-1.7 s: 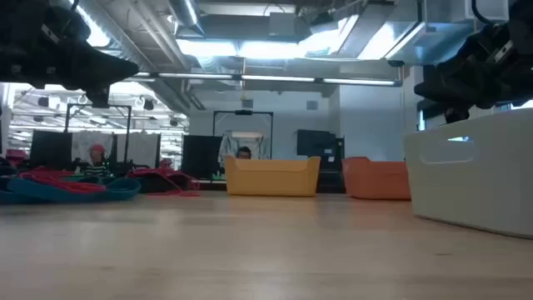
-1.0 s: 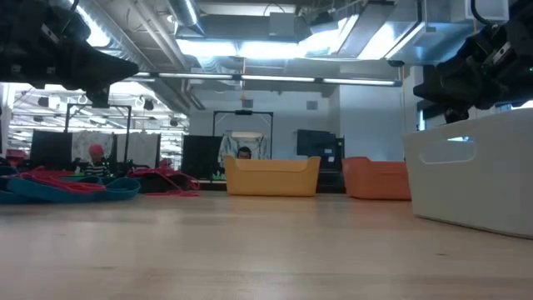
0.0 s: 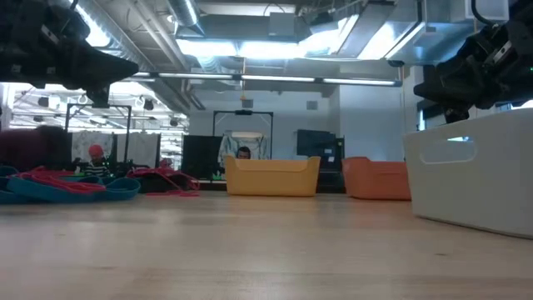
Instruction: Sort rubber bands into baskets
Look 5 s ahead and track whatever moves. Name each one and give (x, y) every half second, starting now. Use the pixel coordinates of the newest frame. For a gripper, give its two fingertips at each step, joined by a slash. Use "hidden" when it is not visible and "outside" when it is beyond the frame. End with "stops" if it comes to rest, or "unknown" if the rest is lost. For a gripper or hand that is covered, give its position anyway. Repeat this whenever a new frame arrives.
teal rubber band: (105, 187) (105, 187) (105, 187) (105, 187) (105, 187) (105, 187) (105, 187) (106, 187) (110, 189) (119, 183) (135, 168)
black rubber band: (130, 185) (130, 185) (130, 185) (130, 185) (130, 185) (130, 185) (130, 185) (130, 185) (131, 185) (141, 179) (162, 163)
red rubber band: (68, 182) (68, 182) (68, 182) (68, 182) (68, 182) (68, 182) (68, 182) (70, 182) (74, 182) (81, 181) (88, 180)
robot's left gripper: (137, 68)/(137, 68) (137, 32)/(137, 32) (155, 72)/(155, 72) (176, 97)/(176, 96) (176, 117)/(176, 117) (157, 152)/(157, 152) (140, 159)/(141, 160) (128, 179)/(129, 183) (134, 188)/(135, 192) (141, 186)/(141, 189) (156, 171)/(156, 172)
robot's right gripper: (414, 95)/(414, 95) (409, 91)/(409, 92) (407, 84)/(407, 84) (408, 73)/(408, 73) (410, 64)/(410, 64) (411, 55)/(411, 56) (407, 65)/(407, 65) (404, 71)/(404, 71) stops

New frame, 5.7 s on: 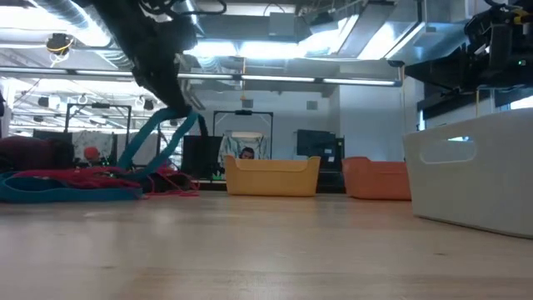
teal rubber band: (157, 146) (160, 137) (163, 157) (166, 185) (167, 196) (167, 196) (167, 196) (167, 196) (169, 195) (183, 174) (209, 129)
black rubber band: (190, 142) (182, 129) (192, 151) (207, 181) (213, 193) (213, 193) (213, 193) (214, 193) (214, 192) (221, 185) (222, 183)
red rubber band: (98, 179) (98, 183) (98, 185) (98, 187) (98, 187) (98, 187) (98, 187) (98, 187) (98, 187) (100, 187) (111, 190)
robot's left gripper: (184, 111)/(184, 111) (177, 96)/(177, 95) (197, 130)/(197, 130) (175, 140)/(174, 136) (165, 175)/(160, 174) (158, 200)/(154, 201) (191, 137)/(191, 137) (163, 182)/(160, 181) (171, 199)/(170, 199) (195, 154)/(195, 154) (222, 77)/(221, 77)

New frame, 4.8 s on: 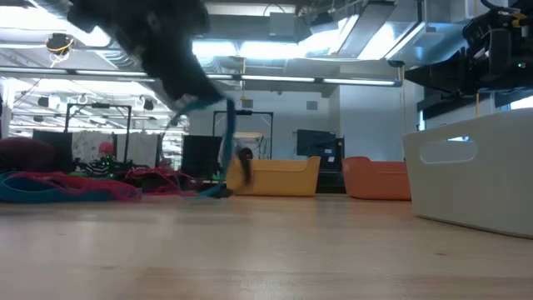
teal rubber band: (202, 143) (218, 107) (250, 96) (252, 126) (254, 153) (253, 167) hidden hidden hidden hidden hidden
black rubber band: (229, 175) (212, 196) (212, 196) (212, 196) (212, 196) (212, 196) (212, 196) (212, 196) (212, 196) (212, 195) (234, 179)
red rubber band: (102, 187) (125, 194) stops
robot's left gripper: (217, 93)/(217, 93) (239, 63)/(239, 63) (259, 70)/(259, 70) (266, 99)/(267, 99) (263, 124)/(265, 124) (249, 129)/(254, 131) (225, 108)/(227, 109) (212, 135)/(208, 135) (199, 182)/(190, 185) (201, 198)/(198, 199) (236, 169)/(236, 169)

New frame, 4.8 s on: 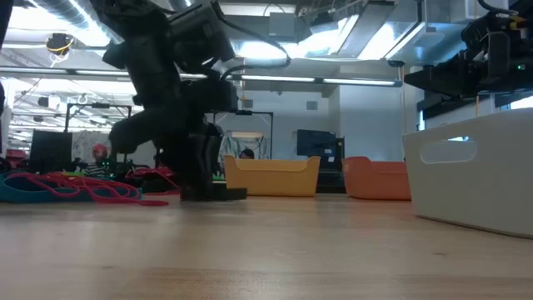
black rubber band: (214, 194) (263, 157) (310, 96) (357, 66) (419, 69) (443, 107) (446, 132) hidden hidden hidden hidden
robot's left gripper: (210, 192)/(210, 193) (291, 114)/(291, 113) (330, 44)/(331, 43) (380, 3)/(381, 3) outside (464, 50)/(470, 47) (458, 56)/(472, 49) (384, 38)/(389, 28) (264, 93)/(260, 85) (146, 168)/(137, 167) (119, 197)/(109, 201)

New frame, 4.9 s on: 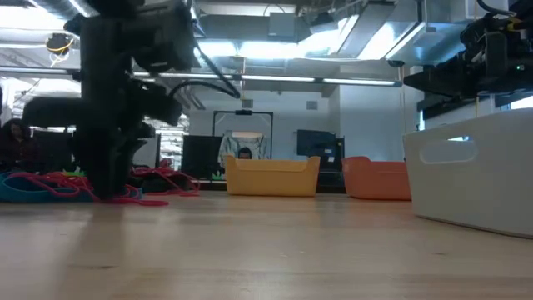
red rubber band: (125, 194) (125, 194) (127, 195) (167, 173) (231, 114) (278, 77) (299, 73) (321, 68) (325, 66) (329, 63) (368, 98)
robot's left gripper: (117, 193)/(106, 196) (116, 204)/(110, 205) (120, 205)/(120, 205) (175, 153)/(175, 153) (257, 78)/(257, 78) (296, 52)/(296, 52) (319, 56)/(319, 55) (320, 54)/(320, 54) (319, 56)/(320, 55) (310, 63)/(314, 57) (270, 102)/(272, 97)
robot's right gripper: (404, 82)/(404, 82) (404, 82)/(404, 82) (404, 82)/(404, 82) (404, 80)/(404, 80) (400, 68)/(399, 69) (387, 68)/(380, 80) (355, 65)/(346, 79) (322, 42)/(311, 57) (317, 43)/(315, 46) (320, 43)/(320, 44) (361, 81)/(361, 81)

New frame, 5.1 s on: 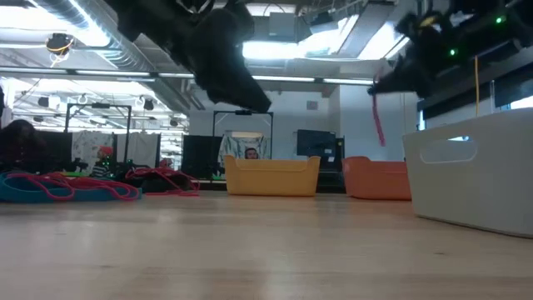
red rubber band: (378, 107) (386, 141) (383, 155) hidden hidden hidden hidden hidden hidden hidden hidden
thin red rubber band: (172, 190) (172, 190) (172, 190) (172, 190) (172, 190) (172, 190) (172, 190) (172, 190) (178, 190) (190, 188) (217, 177)
robot's left gripper: (265, 110)/(266, 105) (258, 117)/(259, 114) (255, 120)/(256, 117) (246, 130)/(247, 127) (191, 157)/(196, 160) (158, 175)/(166, 179) (155, 192)/(163, 195) (157, 192)/(166, 195) (168, 193)/(168, 193) (200, 182)/(200, 182) (229, 161)/(229, 161)
robot's right gripper: (370, 93)/(370, 93) (380, 134)/(380, 134) (381, 161)/(381, 161) (376, 156)/(381, 152) (361, 125)/(367, 125) (359, 123)/(365, 123) (358, 122)/(364, 122) (358, 122)/(364, 122) (353, 116)/(359, 117) (344, 97)/(344, 105) (322, 81)/(316, 91)

